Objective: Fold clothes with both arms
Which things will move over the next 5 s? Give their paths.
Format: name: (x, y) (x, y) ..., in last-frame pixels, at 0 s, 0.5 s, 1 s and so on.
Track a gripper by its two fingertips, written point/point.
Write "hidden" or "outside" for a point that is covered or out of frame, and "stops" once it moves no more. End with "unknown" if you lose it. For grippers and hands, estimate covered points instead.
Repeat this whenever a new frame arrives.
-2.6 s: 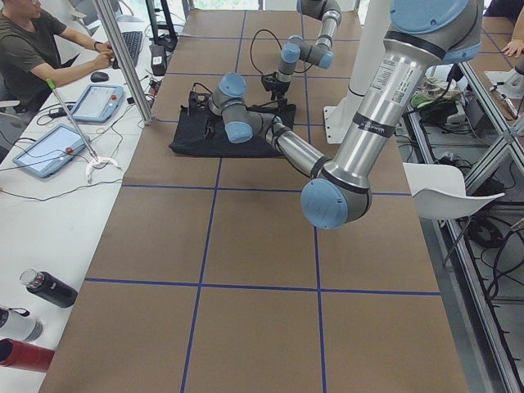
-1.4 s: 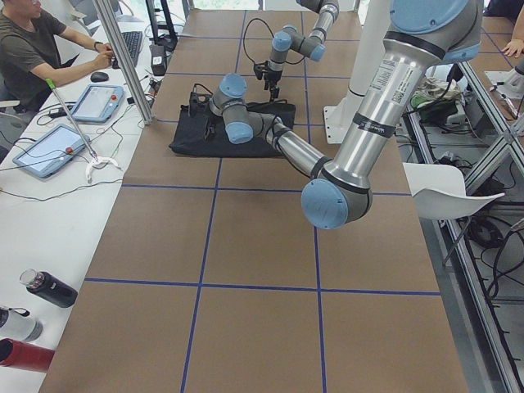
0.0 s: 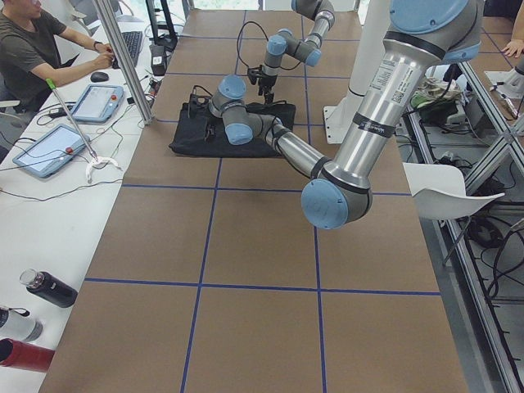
robot's right gripper: (267, 106)/(262, 95) (269, 107)/(264, 96) (270, 108)/(265, 97) (266, 105)/(261, 93) (262, 99)/(257, 88) (260, 95)/(255, 85) (259, 100)/(254, 90) (260, 106)/(255, 95) (261, 106)/(255, 95) (259, 104)/(254, 93) (254, 100)/(250, 88)

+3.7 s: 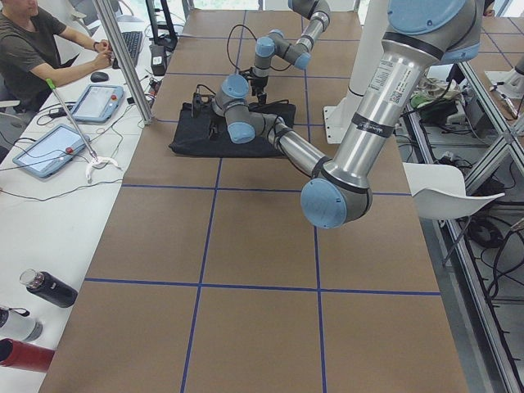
robot's right gripper: (261, 107)/(255, 96) (260, 106)/(255, 94) (257, 102)/(252, 91) (253, 99)/(249, 88) (249, 98)/(244, 87) (243, 102)/(238, 91) (237, 108)/(233, 97) (235, 106)/(231, 95) (234, 102)/(230, 91) (232, 99)/(229, 89) (233, 95)/(230, 86)

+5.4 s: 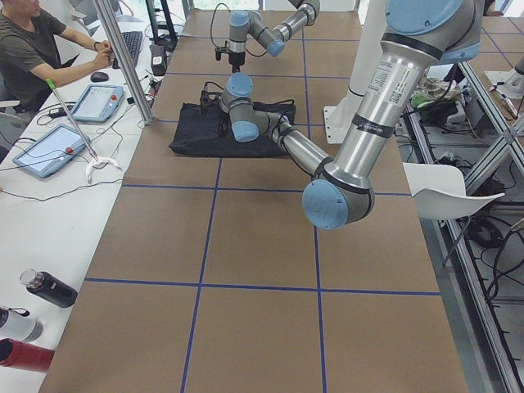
robot's left gripper: (223, 133)/(224, 113) (250, 138)/(247, 117) (274, 149)/(269, 130) (287, 153)/(282, 134) (295, 154)/(289, 136) (297, 156)/(292, 139) (297, 153)/(293, 140) (295, 150)/(294, 144) (294, 151)/(292, 145) (293, 151)/(291, 145) (290, 145)/(290, 144)
robot's right gripper: (240, 89)/(240, 82) (250, 82)/(253, 77) (260, 79)/(263, 75) (263, 79)/(266, 75) (264, 78)/(267, 75) (264, 78)/(267, 75) (264, 78)/(267, 75) (264, 77)/(267, 75) (264, 77)/(267, 75) (265, 78)/(267, 75) (268, 81)/(272, 78)

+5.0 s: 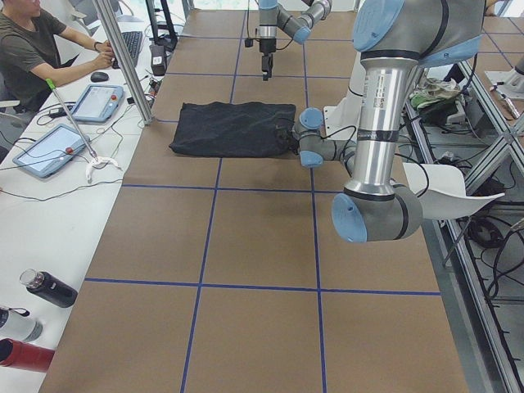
robot's right gripper: (268, 81)/(271, 78) (275, 92)/(281, 88) (281, 102)/(287, 96) (285, 106)/(290, 99) (287, 108)/(292, 100) (288, 110)/(293, 102) (288, 111)/(293, 103) (289, 112)/(293, 105) (290, 112)/(293, 106) stops

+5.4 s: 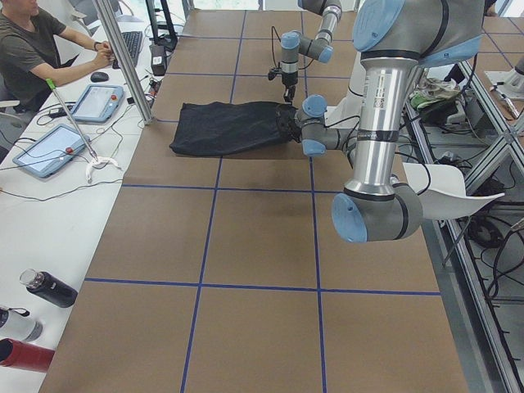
black garment: (233, 128) (239, 127) (250, 127) (262, 128) (267, 128) (263, 129) (259, 129) (255, 129) (252, 129) (249, 129) (247, 129)
robot's left gripper: (292, 134)/(291, 133) (294, 128)/(294, 127) (311, 119)/(311, 119) (329, 116)/(329, 115) (333, 112)/(333, 111) (317, 105)/(317, 105) (288, 108)/(288, 107) (265, 118)/(265, 117) (250, 119)/(249, 119) (237, 122)/(236, 122) (230, 129)/(229, 129)
robot's right gripper: (291, 108)/(291, 108) (301, 101)/(301, 101) (310, 93)/(310, 93) (320, 87)/(320, 87) (320, 86)/(320, 86) (301, 82)/(301, 82) (283, 79)/(283, 79) (263, 78)/(263, 78) (249, 81)/(249, 81) (241, 83)/(241, 83) (237, 85)/(237, 85)

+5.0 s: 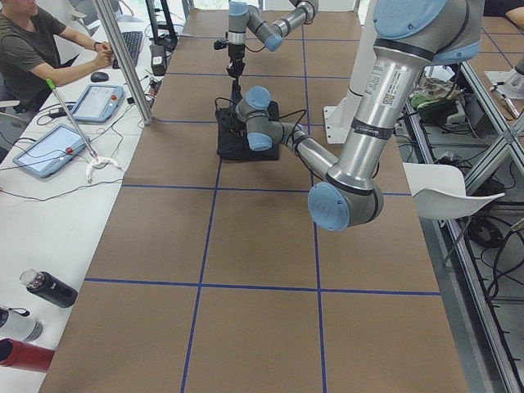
robot's left gripper: (230, 129)/(230, 128) (228, 134)/(227, 133) (226, 137)/(226, 136) (225, 133)/(225, 132) (224, 137)/(219, 125) (222, 140)/(214, 121) stops
robot's right gripper: (237, 85)/(237, 85) (233, 90)/(233, 90) (233, 90)/(233, 90) (232, 90)/(233, 90) (229, 91)/(236, 88) (229, 90)/(237, 87) (232, 94)/(237, 89) (239, 100)/(238, 94) (243, 105)/(241, 99) (244, 109)/(241, 103) (245, 111)/(243, 106)

